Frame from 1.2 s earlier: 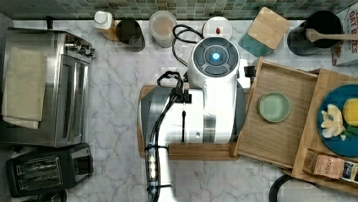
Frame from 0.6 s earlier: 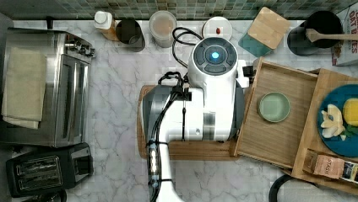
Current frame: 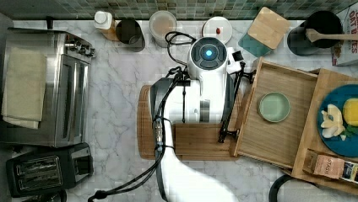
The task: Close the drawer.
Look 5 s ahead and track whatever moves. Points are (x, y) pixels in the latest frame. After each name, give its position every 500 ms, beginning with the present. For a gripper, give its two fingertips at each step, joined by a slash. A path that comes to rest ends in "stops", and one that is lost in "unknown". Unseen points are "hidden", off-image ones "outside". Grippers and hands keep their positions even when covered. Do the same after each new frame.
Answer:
wooden drawer with black handle: (274, 114) (274, 114) (274, 114) (276, 114) (283, 116) (290, 118) (302, 121) (320, 125) (329, 127) stops
small green bowl: (274, 107) (274, 107) (274, 107) (275, 107) (282, 109) (289, 111) (293, 112) hidden hidden hidden hidden
gripper: (205, 85)/(201, 83) (210, 77)/(205, 76) (211, 85)/(207, 84) (212, 88)/(208, 87) (226, 91)/(222, 90) (245, 94)/(241, 93) (257, 97)/(253, 96) (281, 104)/(277, 103) (292, 106)/(288, 105) stops

